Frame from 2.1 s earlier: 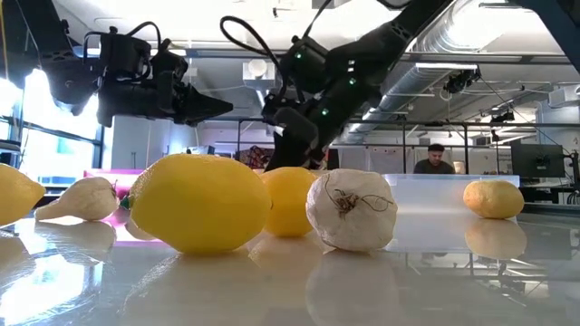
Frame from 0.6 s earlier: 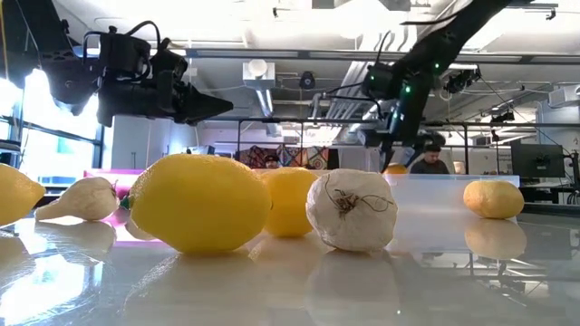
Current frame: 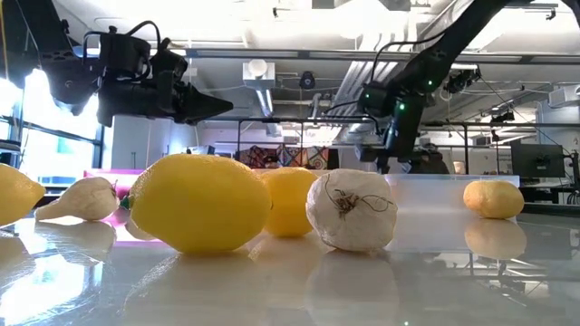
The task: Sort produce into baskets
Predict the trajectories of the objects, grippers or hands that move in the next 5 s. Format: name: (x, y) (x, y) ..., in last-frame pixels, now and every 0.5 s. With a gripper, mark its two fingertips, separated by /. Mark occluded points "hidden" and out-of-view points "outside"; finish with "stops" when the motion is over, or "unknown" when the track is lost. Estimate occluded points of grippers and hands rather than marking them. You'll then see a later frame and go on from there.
yellow lemon: (286, 202) (286, 202) (286, 202) (286, 202) (286, 202) (286, 202) (286, 202) (286, 202) (286, 201) (258, 166) (364, 128)
robot's left gripper: (233, 107)/(233, 107) (233, 107)/(233, 107) (233, 107)/(233, 107) (233, 115)/(233, 115) (232, 122)/(232, 122) (232, 122)/(232, 122) (232, 123)/(232, 123) (225, 124)/(225, 124) stops
robot's right gripper: (382, 187)/(396, 188) (378, 193)/(393, 193) (367, 181)/(388, 180) (356, 147)/(367, 145) (326, 140)/(327, 140) (310, 122)/(307, 123) (307, 117)/(283, 124) (316, 159)/(281, 150) (320, 208)/(280, 189) (280, 177)/(269, 174) (370, 127)/(375, 124)

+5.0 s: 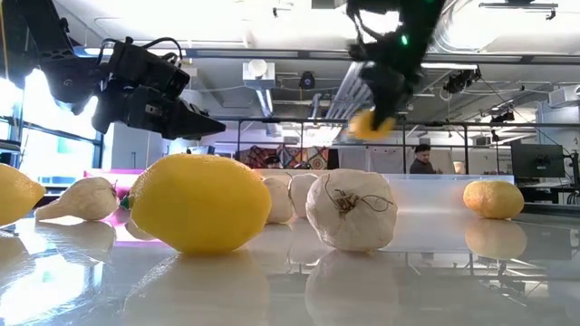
yellow lemon: (372, 125) (408, 170) (413, 177) hidden hidden hidden hidden hidden hidden hidden hidden
robot's right gripper: (378, 128)/(384, 125) (406, 172)/(418, 171) (409, 179)/(422, 179) (404, 195)/(417, 195) (400, 200)/(422, 200) (391, 175)/(414, 173) (415, 133)/(438, 135) (530, 135)/(557, 143) outside outside outside

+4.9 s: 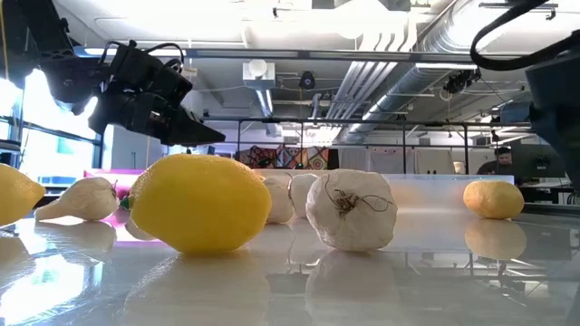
yellow lemon: hidden (486, 137) (451, 141) hidden hidden hidden hidden hidden hidden hidden hidden
robot's left gripper: (224, 138)/(224, 138) (224, 139)/(224, 139) (225, 136)/(225, 136) (225, 136)/(225, 136) (225, 136)/(225, 136) (225, 136)/(225, 136) (225, 136)/(225, 136) (233, 141)/(233, 141) (145, 100)/(145, 100) outside outside
robot's right gripper: outside outside/(565, 183) (430, 130)/(438, 129) (420, 173)/(430, 173) (421, 190)/(432, 189) (414, 177)/(434, 173) (396, 134)/(397, 134) (364, 133)/(365, 133) (353, 123)/(354, 123) (356, 129)/(356, 129) (357, 130)/(357, 130)

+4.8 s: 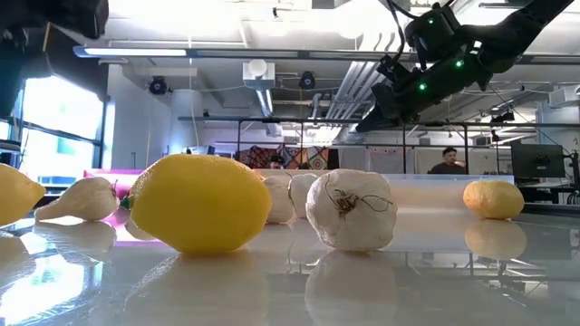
yellow lemon: (11, 194) (11, 194) (14, 192) (86, 171) (183, 113) (219, 82) (222, 79) (225, 76) (240, 89) (295, 112) (352, 133)
long-stemmed garlic bulb: (82, 199) (82, 199) (82, 199) (93, 200) (102, 200) stops
robot's left gripper: outside outside outside (50, 190)/(29, 180) (212, 104)/(202, 80) (220, 96)/(211, 73) (218, 95)/(208, 71) (229, 90)/(218, 66) (236, 104)/(223, 78) (264, 114)/(251, 102) (273, 104)/(260, 92)
robot's right gripper: (356, 130)/(357, 130) (357, 131)/(357, 131) (357, 131)/(357, 131) (356, 130)/(356, 130) (330, 69)/(330, 69) (267, 64)/(265, 68) (233, 69)/(229, 77) (232, 76)/(227, 83) (233, 79)/(230, 83) (288, 115)/(293, 113) (369, 136)/(377, 132)

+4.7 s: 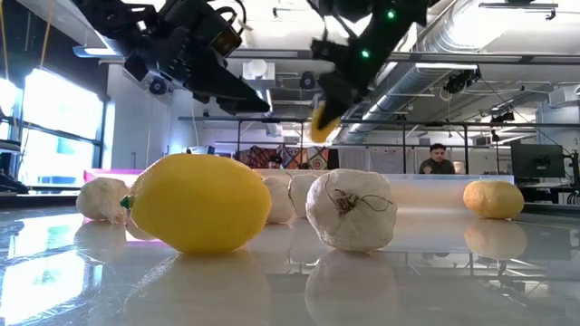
yellow lemon: (325, 121) (369, 141) (413, 160) (451, 174) (472, 166) (482, 171) (487, 176) hidden hidden hidden hidden
robot's left gripper: (267, 108)/(254, 97) (285, 93)/(275, 82) (303, 99)/(296, 89) (303, 98)/(297, 88) (303, 99)/(296, 89) (303, 100)/(296, 90) (303, 100)/(296, 91) (303, 101)/(296, 91) (300, 108)/(294, 99) (299, 105)/(296, 102) (294, 112)/(294, 112)
robot's right gripper: (321, 125)/(328, 122) (395, 150)/(402, 145) (426, 177)/(435, 174) (451, 178)/(457, 173) (479, 168)/(477, 163) (489, 174)/(485, 169) (495, 175)/(487, 167) (499, 172)/(488, 163) (469, 154)/(469, 153) (449, 142)/(449, 142) (461, 146)/(461, 146)

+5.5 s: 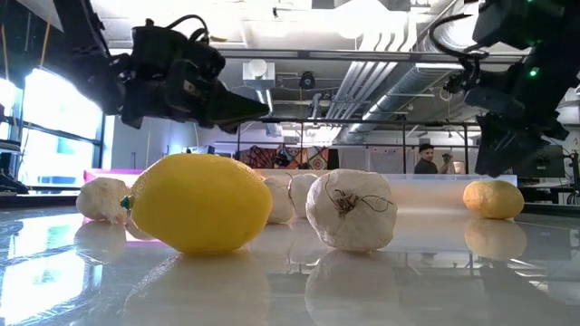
pale yellow lemon: (493, 199) (494, 198) (492, 198) (490, 198) (488, 199) (493, 198) (462, 166) (431, 145) (438, 169) (444, 187) (439, 195)
robot's left gripper: (268, 111)/(268, 110) (261, 114)/(261, 113) (261, 116)/(261, 115) (261, 116)/(260, 115) (261, 116)/(260, 115) (260, 120)/(260, 119) stops
robot's right gripper: (479, 174)/(491, 176) (485, 188)/(503, 188) (485, 193)/(503, 193) (483, 180)/(500, 180) (481, 185)/(499, 183) (484, 192)/(474, 186) (470, 186)/(463, 181) (399, 135)/(412, 134) (424, 173)/(443, 172) (428, 183)/(447, 183) (426, 191)/(449, 190)

